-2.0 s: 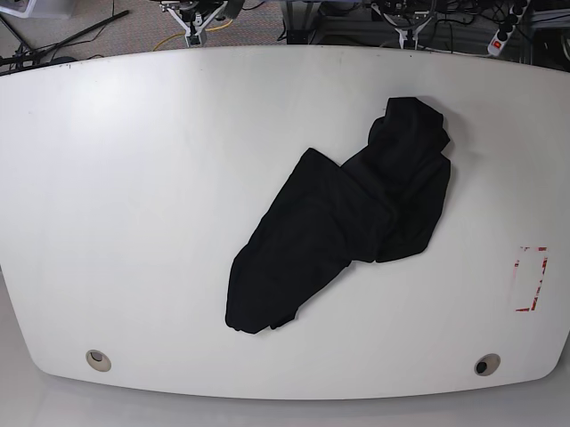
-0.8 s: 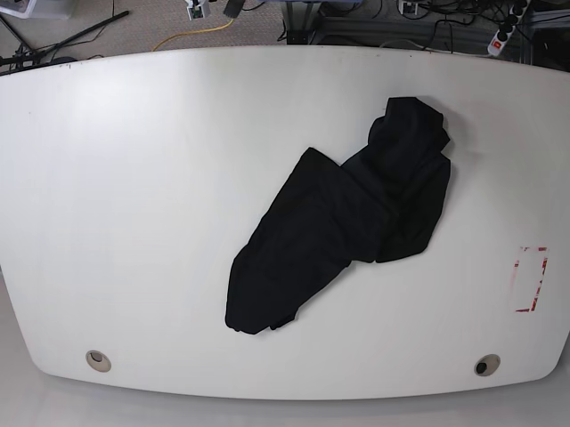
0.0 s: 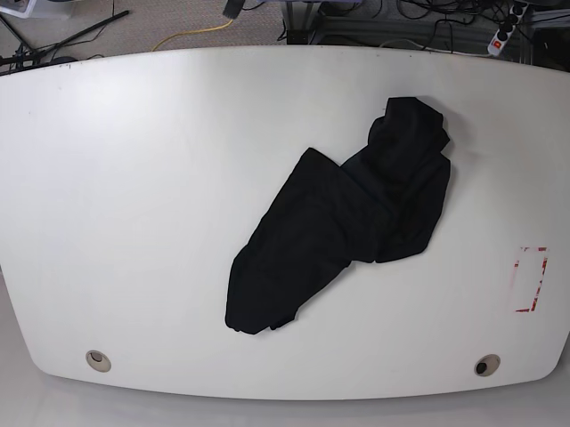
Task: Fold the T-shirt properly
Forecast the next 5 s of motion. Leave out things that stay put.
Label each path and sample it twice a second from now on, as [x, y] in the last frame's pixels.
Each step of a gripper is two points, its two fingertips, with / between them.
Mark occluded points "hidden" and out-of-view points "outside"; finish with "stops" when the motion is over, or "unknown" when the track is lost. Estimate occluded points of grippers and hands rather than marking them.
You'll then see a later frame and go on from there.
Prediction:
black T-shirt: [343, 218] [343, 218] [343, 218] [343, 218] [343, 218] [343, 218] [343, 218] [343, 218] [342, 217] [338, 215] [332, 215]
robot's left gripper: outside outside [472, 23]/[425, 16] [473, 38]/[422, 35] [499, 69]/[449, 71] [502, 84]/[452, 87] [504, 92]/[453, 93] [505, 97]/[454, 99] [505, 97]/[454, 99] [508, 102]/[459, 106] [519, 160]/[477, 174]
robot's right gripper: outside outside [202, 47]/[188, 49] [208, 107]/[193, 110] [231, 167]/[213, 173] [241, 230]/[213, 236] [247, 266]/[222, 268] [242, 269]/[220, 266] [265, 267]/[244, 264] [242, 265]/[241, 265] [220, 279]/[218, 279]

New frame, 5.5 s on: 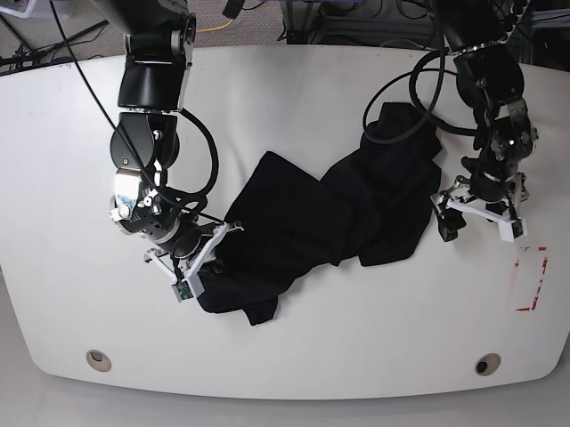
black T-shirt: [325, 214] [324, 214] [324, 213] [324, 213] [323, 213] [311, 207] [296, 200] [319, 226] [318, 296] [328, 342] [322, 301]
robot's left gripper: [493, 224]/[454, 241] [453, 235]/[439, 244] [438, 239]/[414, 248] [426, 243]/[400, 252] [419, 243]/[412, 246] [435, 231]/[435, 231] [480, 206]/[479, 206] [527, 244]/[526, 245] outside outside outside
robot's right gripper: [219, 266]/[217, 267] [220, 264]/[218, 264] [221, 258]/[219, 258] [220, 258]/[218, 259] [219, 253]/[217, 253] [194, 253]/[192, 253] [143, 250]/[141, 251] [115, 308]/[112, 308] [115, 389]/[113, 389] outside [99, 342]/[97, 342]

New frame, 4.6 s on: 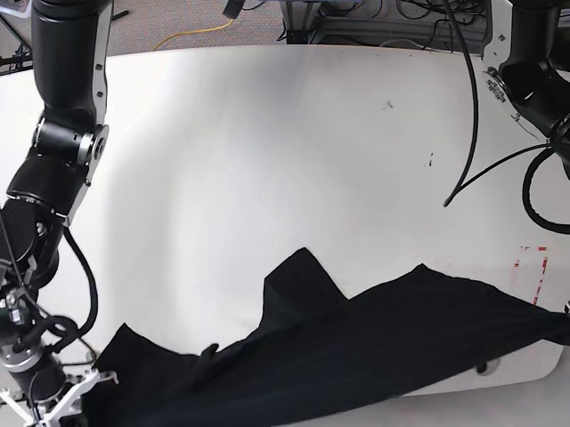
black T-shirt: [330, 350] [320, 289] [309, 228] [313, 200] [314, 186] stops
robot's left gripper: outside outside [546, 187]/[545, 187] [535, 153]/[534, 153] [534, 144]/[533, 144] [533, 145]/[532, 145] [553, 127]/[527, 123] outside/[548, 136] [553, 122]/[532, 130] [551, 132]/[530, 141] [547, 151]/[529, 164]
robot's right gripper: outside [101, 319]/[99, 319] [117, 227]/[115, 228] [131, 161]/[129, 162] [140, 133]/[137, 133] [152, 127]/[103, 132] [158, 126]/[114, 135] [173, 138]/[128, 151] [176, 142]/[131, 155] stops

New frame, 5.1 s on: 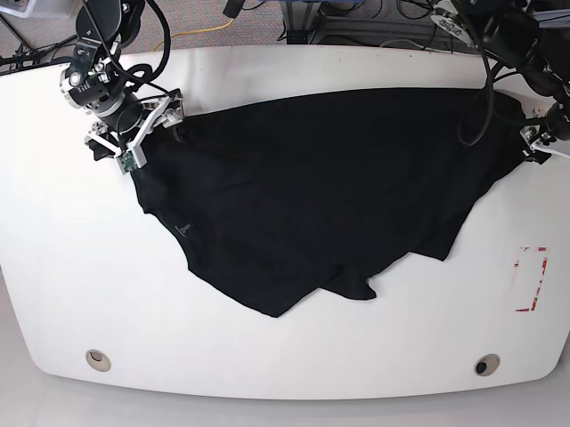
black T-shirt: [314, 182] [314, 182] [314, 182] [314, 182] [314, 182] [314, 182] [314, 182] [311, 183] [301, 186] [293, 189] [293, 189]
robot's left gripper: [547, 148]/[529, 162] [548, 154]/[533, 173] [549, 139]/[533, 157] [550, 135]/[531, 148] [548, 134]/[529, 144] [549, 136]/[529, 146] [567, 159]/[545, 167] outside/[552, 167] [552, 163]/[528, 165] [521, 182]/[497, 187] [528, 180]/[504, 188]
robot's right gripper: [177, 142]/[133, 155] [183, 142]/[139, 156] [182, 148]/[138, 163] [179, 174]/[136, 186] [183, 236]/[143, 241] [206, 275]/[172, 274] [220, 268]/[186, 268] [226, 267]/[216, 267] [205, 266]/[204, 266] [199, 260]/[198, 260] [199, 258]/[198, 258]

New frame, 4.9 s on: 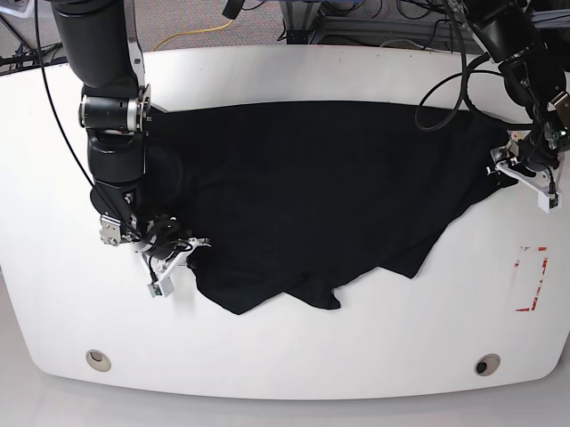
black T-shirt: [293, 189] [293, 189] [293, 189] [293, 189] [295, 210] [298, 238] [300, 265] [319, 320] [360, 329] [309, 264] [304, 221]
robot's left gripper: [526, 180]/[503, 187] [533, 170]/[509, 177] [529, 168]/[506, 176] [523, 179]/[506, 185] [519, 180]/[518, 180] [535, 203]/[534, 204] [568, 283]/[567, 283] outside outside [541, 275]/[539, 274] [531, 172]/[530, 172]
robot's right gripper: [199, 258]/[198, 258] [200, 258]/[199, 258] [201, 258]/[200, 258] [202, 258]/[200, 258] [200, 258]/[199, 258] [188, 282]/[186, 282] [150, 358]/[149, 359] outside [81, 367]/[80, 367] [102, 256]/[101, 257] [130, 171]/[129, 172]

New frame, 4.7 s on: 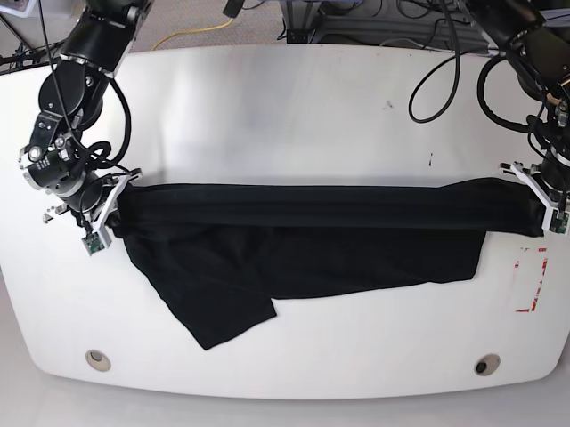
black T-shirt: [298, 244] [307, 206] [307, 188] [301, 184] [301, 184] [301, 184] [301, 184] [305, 182] [308, 182] stops
robot's left gripper: [537, 224]/[535, 224] [530, 155]/[528, 155] [544, 146]/[517, 138] [550, 158]/[523, 153] [543, 155]/[516, 151] [537, 147]/[510, 143] [532, 140]/[506, 136] [557, 124]/[535, 121] [562, 154]/[538, 149] [548, 140]/[522, 134] [557, 138]/[532, 133]
robot's right gripper: [114, 217]/[112, 217] [139, 152]/[138, 153] [148, 112]/[108, 121] [156, 110]/[119, 115] [152, 119]/[120, 121] [164, 128]/[154, 129] [157, 124]/[155, 125] [157, 124]/[155, 124] [157, 124]/[155, 124] [175, 114]/[173, 115] [176, 115]/[170, 117]

